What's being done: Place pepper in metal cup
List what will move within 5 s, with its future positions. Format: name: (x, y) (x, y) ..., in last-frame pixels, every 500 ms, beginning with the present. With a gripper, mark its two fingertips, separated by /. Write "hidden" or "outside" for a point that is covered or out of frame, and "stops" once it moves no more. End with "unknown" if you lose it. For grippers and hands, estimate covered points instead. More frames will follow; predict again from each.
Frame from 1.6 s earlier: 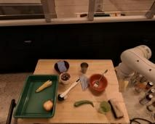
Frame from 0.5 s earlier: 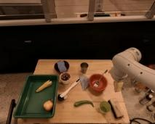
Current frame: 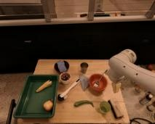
robot's right gripper: (115, 93)/(107, 77) (114, 94)/(104, 79) (113, 97)/(102, 81) (114, 99)/(102, 84) (115, 102)/(103, 87) (114, 103)/(102, 88) (107, 103)/(95, 88) (102, 105)/(92, 89) (97, 109)/(89, 92) (94, 110)/(87, 93) (89, 111)/(83, 94)

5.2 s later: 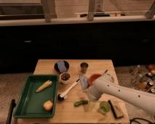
green chili pepper: (84, 103) (84, 103) (85, 101) (86, 99) (88, 97) (89, 95) (90, 93) (90, 91) (90, 88) (89, 86) (88, 84)
robot's right gripper: (89, 111)/(83, 94) (87, 111)/(81, 95) (84, 107)/(81, 100) (83, 104)/(83, 103) (85, 100)/(85, 99) (87, 98)/(86, 96) (89, 94)/(88, 93) (90, 91)/(89, 90) (91, 87)/(91, 86) (93, 83)/(92, 82) (93, 79)/(92, 78)

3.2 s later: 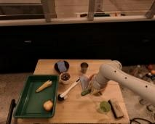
green chili pepper: (91, 92) (90, 90) (89, 87) (89, 85) (88, 83) (87, 81) (87, 78) (86, 76) (85, 74) (84, 72) (84, 69)
robot's right gripper: (90, 93)/(89, 91) (90, 89)/(90, 88) (92, 85)/(91, 84) (93, 81)/(92, 80) (93, 77)/(92, 76) (92, 74)/(92, 73) (90, 72)/(90, 71) (89, 71)/(88, 70) (86, 71)/(86, 70) (85, 71)/(84, 70) (83, 71)/(82, 70)

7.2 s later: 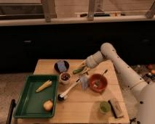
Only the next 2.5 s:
green chili pepper: (80, 71) (81, 68) (82, 66) (82, 63) (82, 63) (82, 62)
robot's right gripper: (80, 73)/(79, 72) (81, 69)/(80, 68) (81, 67)/(81, 66) (82, 65)/(81, 64) (82, 64)/(82, 63) (82, 63)/(81, 62)

